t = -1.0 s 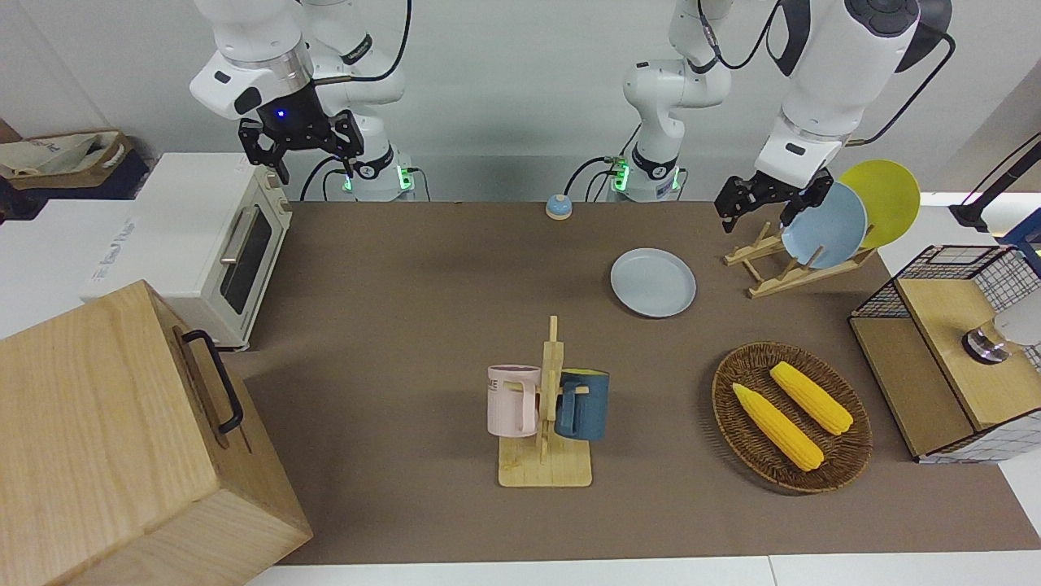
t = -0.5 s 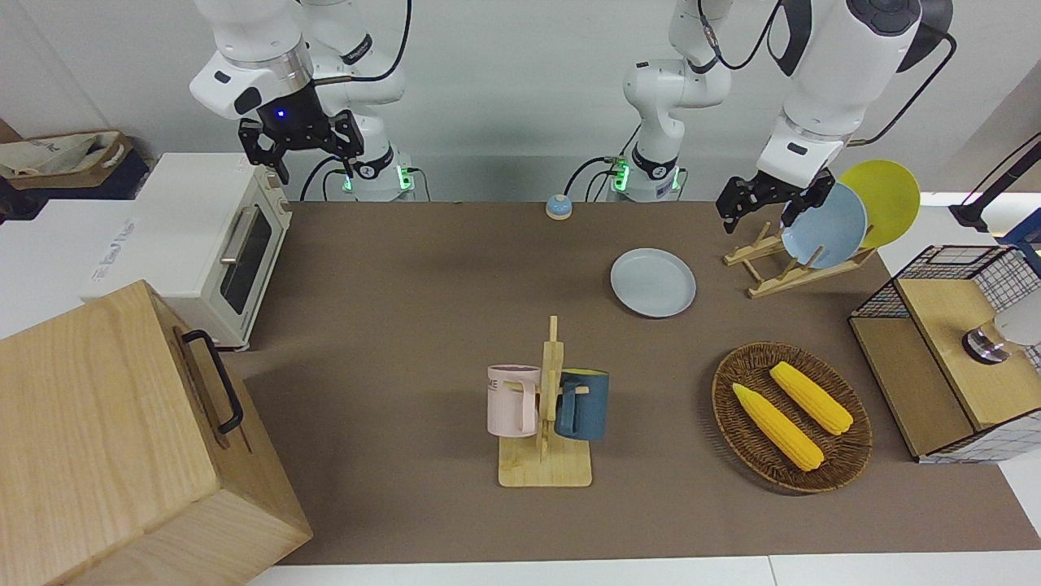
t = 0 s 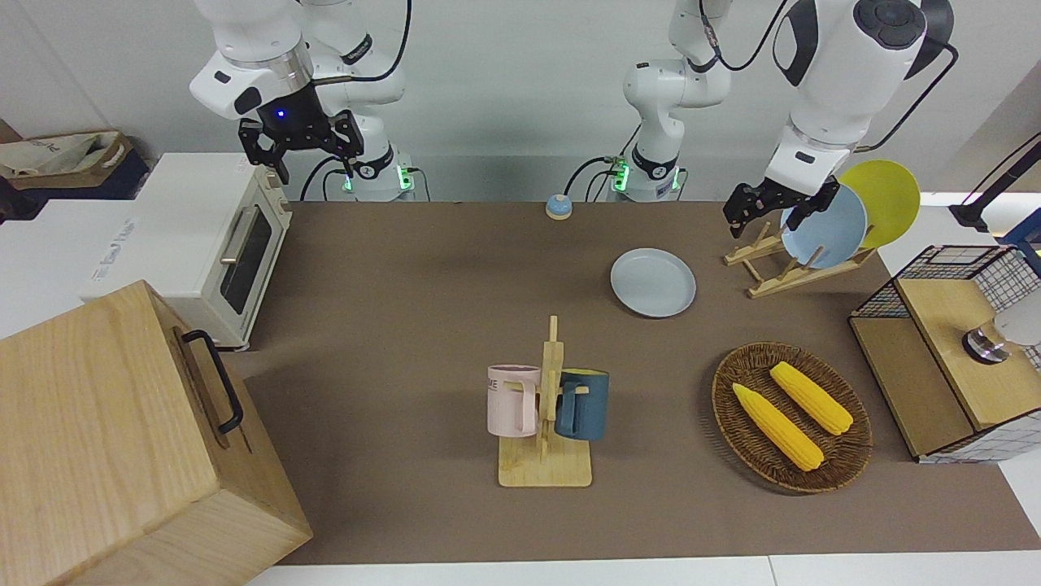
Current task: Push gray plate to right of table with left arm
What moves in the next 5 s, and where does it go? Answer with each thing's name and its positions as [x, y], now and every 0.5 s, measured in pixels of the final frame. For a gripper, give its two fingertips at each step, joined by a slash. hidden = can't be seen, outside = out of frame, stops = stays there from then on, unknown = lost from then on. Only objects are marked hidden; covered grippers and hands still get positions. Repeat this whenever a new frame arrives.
gray plate: [654, 282] [654, 282] [654, 282] [654, 282] [654, 282] [656, 283] [656, 284] [635, 286] [589, 289] [535, 295] [493, 296]
right gripper: [735, 238]/[792, 230] [715, 249]/[763, 243] [695, 263]/[738, 258] [683, 277]/[723, 270] [683, 284]/[711, 279] [689, 284]/[697, 282] [689, 283]/[695, 282] [667, 281]/[673, 280] [619, 279]/[624, 277] [564, 281]/[568, 279] [520, 280]/[525, 279]

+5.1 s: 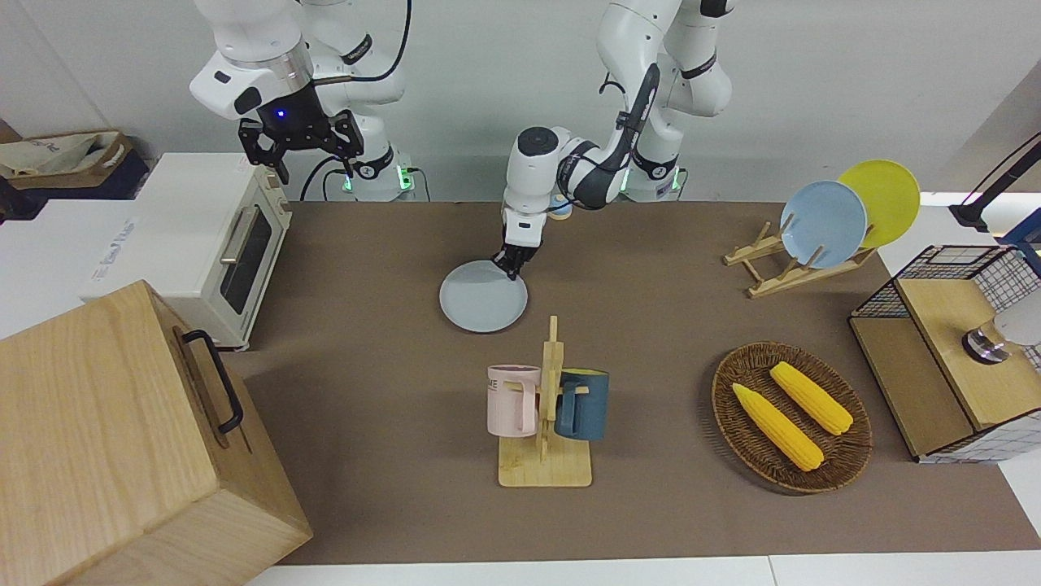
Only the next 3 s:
right gripper: [511, 280]/[516, 278] [510, 284]/[520, 279] [504, 288]/[540, 269] [547, 279]/[588, 261] [626, 249]/[676, 239] [697, 225]/[751, 219] [730, 215]/[786, 210]

